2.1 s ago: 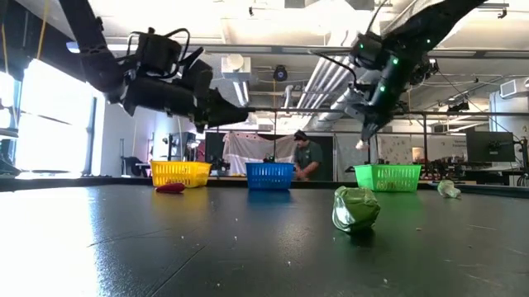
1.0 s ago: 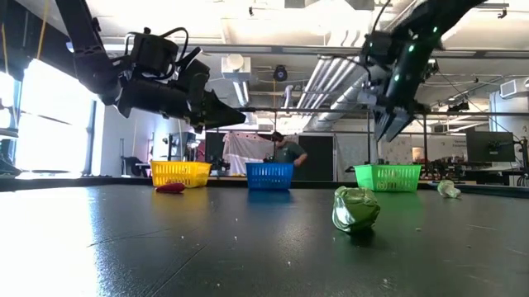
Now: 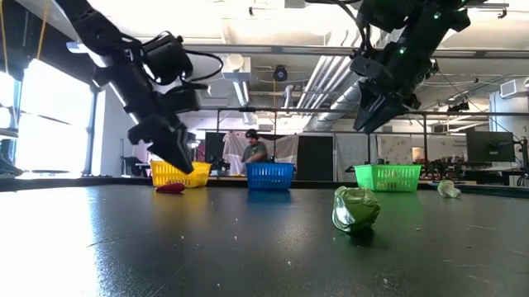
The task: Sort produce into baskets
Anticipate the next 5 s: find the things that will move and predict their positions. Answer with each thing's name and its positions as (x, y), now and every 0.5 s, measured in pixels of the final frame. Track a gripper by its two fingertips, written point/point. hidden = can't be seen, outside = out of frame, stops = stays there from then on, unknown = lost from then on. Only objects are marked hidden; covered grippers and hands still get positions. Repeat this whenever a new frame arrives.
red chili pepper: (170, 188) (170, 188) (172, 188) (174, 188) (184, 152) (186, 148) (180, 169) (175, 182) stops
left gripper: (188, 173)/(193, 169) (173, 185)/(179, 180) (171, 189)/(177, 184) (169, 192)/(174, 189) (181, 155)/(186, 152) (182, 151)/(186, 149) (181, 162)/(187, 160) (198, 150)/(204, 148) (220, 129)/(223, 127) (226, 124)/(228, 120) (225, 126)/(227, 123)
right gripper: (355, 130)/(367, 134) (354, 129)/(365, 132) (351, 127)/(362, 130) (348, 125)/(359, 128) (344, 122)/(355, 126) (342, 120)/(353, 125) (338, 121)/(348, 125) (332, 119)/(339, 129) (338, 132)/(354, 142) (346, 167)/(395, 166) (331, 174)/(366, 176)

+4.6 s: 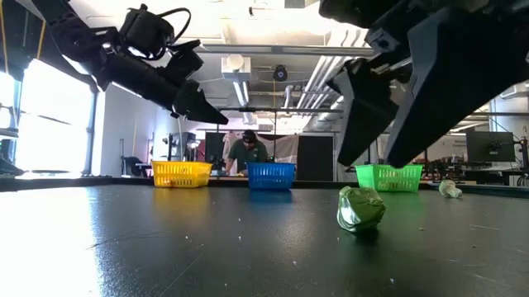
green cabbage: (360, 209) (356, 208) (353, 208) (353, 208) (353, 208) (363, 206) (370, 198) (314, 154) (280, 150) (272, 166) hidden
left gripper: (226, 124)/(228, 120) (225, 126)/(227, 123) (222, 129)/(224, 126) (217, 132)/(219, 129) (214, 133)/(217, 130) stops
right gripper: (343, 165)/(394, 167) (330, 175)/(362, 177) (318, 176)/(333, 178) (325, 166)/(331, 169) (349, 175)/(354, 179) (360, 194)/(356, 198) (362, 200)/(344, 206) (310, 164)/(300, 167) (277, 154)/(271, 154) (273, 166)/(265, 165) (274, 160)/(265, 161)

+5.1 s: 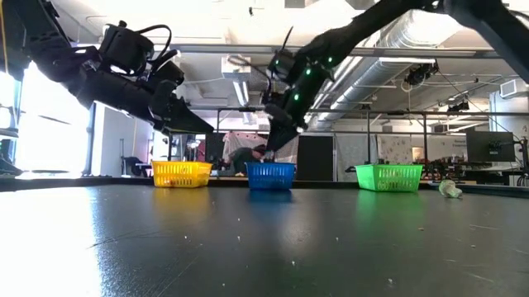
pale garlic bulb: (449, 189) (449, 189) (449, 189) (449, 189) (450, 190) (408, 166) (384, 157) (384, 170) (385, 182) stops
left gripper: (212, 133)/(213, 130) (212, 131)/(214, 127) (213, 129)/(215, 125) (214, 128)/(215, 124) (214, 127)/(216, 123) (215, 121)/(216, 117) (215, 115)/(216, 111) (214, 108)/(216, 104) (214, 101)/(215, 97) (206, 95)/(206, 91) (194, 89)/(195, 84)
right gripper: (274, 157)/(264, 158) (341, 150)/(338, 152) (407, 144)/(412, 146) (426, 165)/(430, 168) (444, 187)/(449, 190) (403, 164)/(407, 166) (375, 147)/(379, 150) (366, 142)/(370, 144) (357, 136)/(361, 139) (363, 120)/(366, 124) (371, 104)/(373, 109)

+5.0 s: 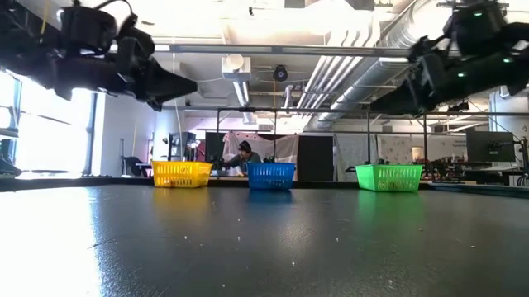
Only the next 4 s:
left gripper: (196, 89)/(197, 84) (170, 95)/(170, 90) (152, 86)/(152, 81) (144, 84)/(144, 79) stops
right gripper: (369, 105)/(371, 109) (391, 100)/(393, 104) (398, 93)/(400, 97) stops

